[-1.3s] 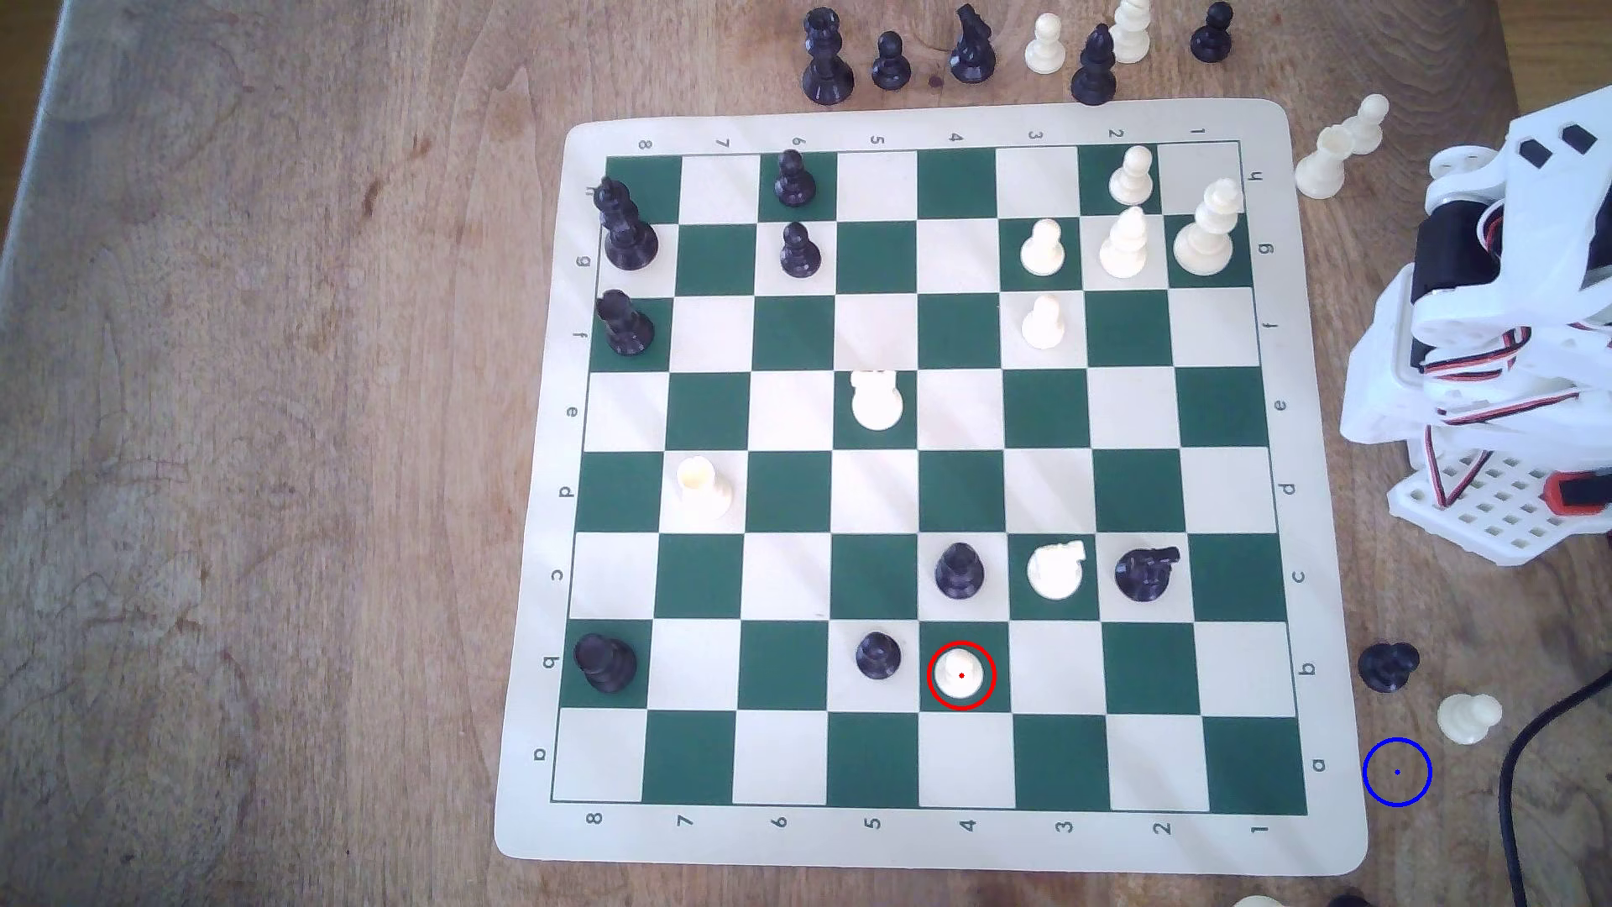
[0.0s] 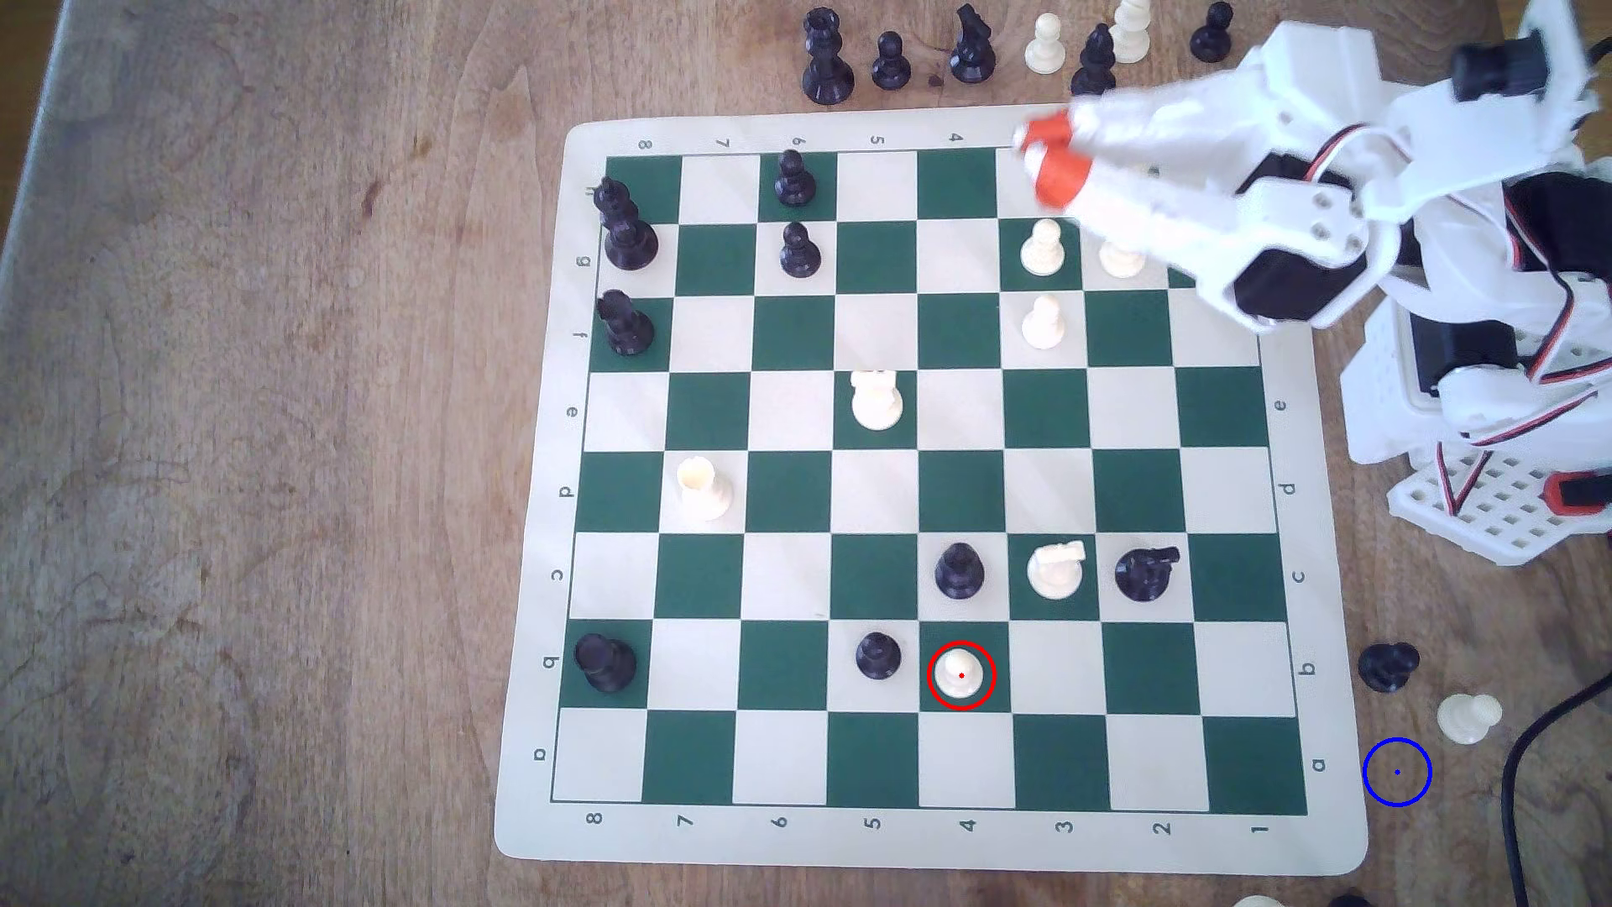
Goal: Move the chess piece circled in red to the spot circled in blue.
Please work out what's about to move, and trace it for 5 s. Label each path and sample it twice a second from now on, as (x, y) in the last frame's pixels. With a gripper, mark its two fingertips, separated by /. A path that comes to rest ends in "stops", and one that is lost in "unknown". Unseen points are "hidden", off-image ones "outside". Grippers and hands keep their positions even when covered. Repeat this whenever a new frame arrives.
white pawn: (957, 673) (957, 673) (957, 673) (957, 673) hidden hidden hidden hidden hidden hidden (1403, 768)
gripper: (1009, 199)/(1009, 199) (1016, 438)/(1015, 432) (1059, 607)/(1032, 567) (1013, 664)/(985, 627) (985, 689)/(960, 655) (962, 681)/(940, 651) (959, 697)/(940, 672) (966, 702)/(955, 686) (1028, 691)/(1017, 678) (1331, 743)/(1314, 735) (1456, 778)/(1438, 775)

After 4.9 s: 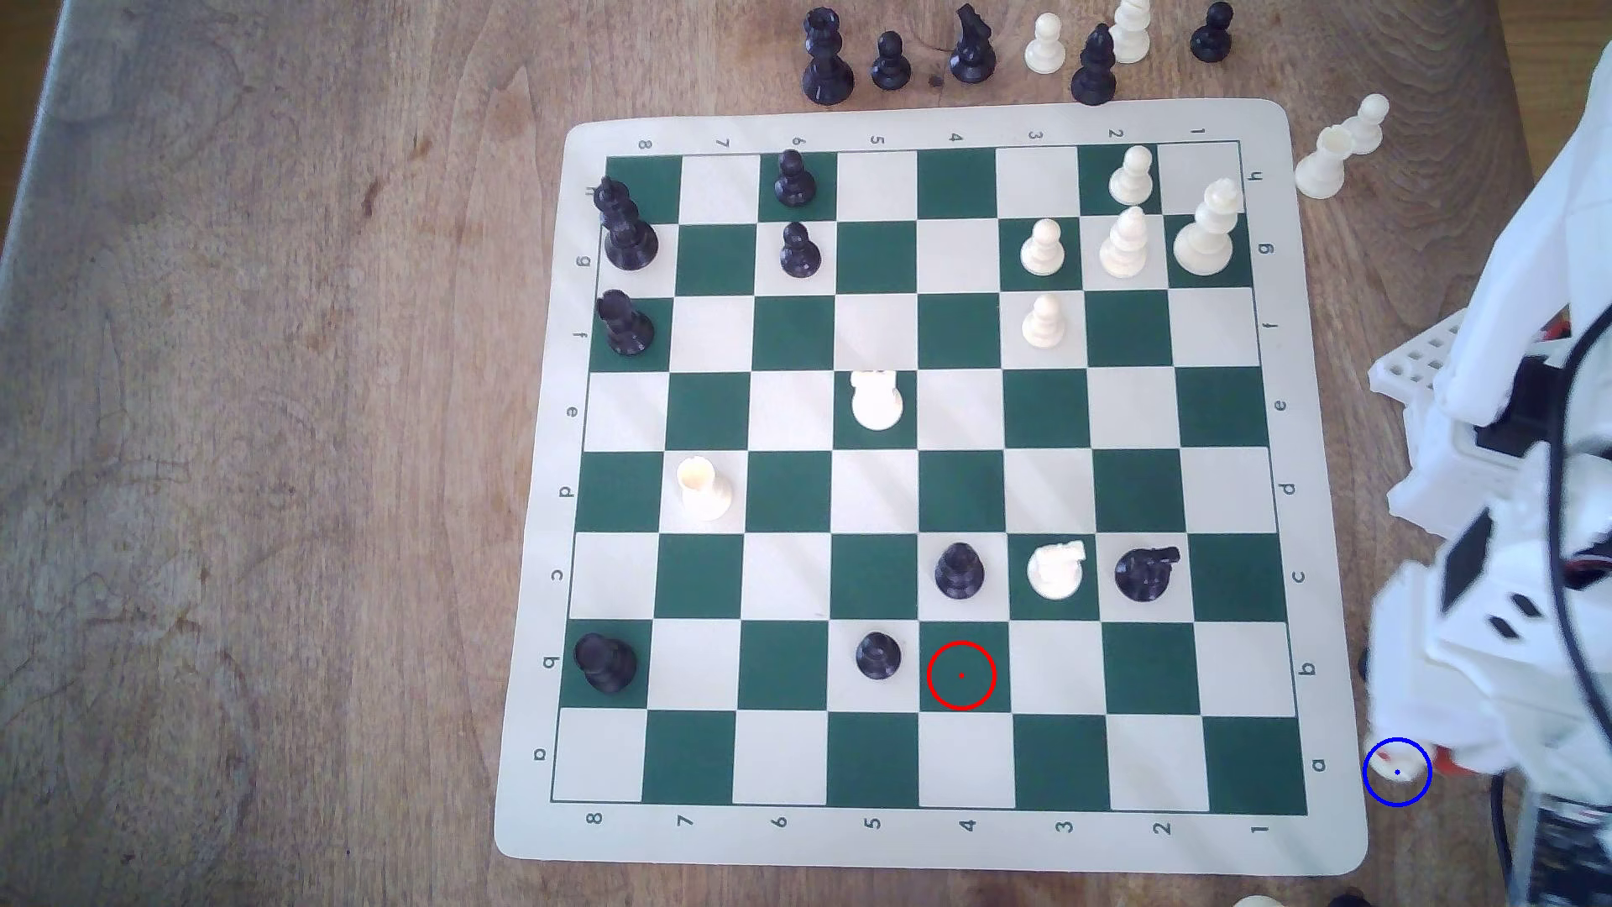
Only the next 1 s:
gripper: (1433, 761)/(1415, 757) (1468, 817)/(1450, 815) (1451, 810)/(1433, 808)

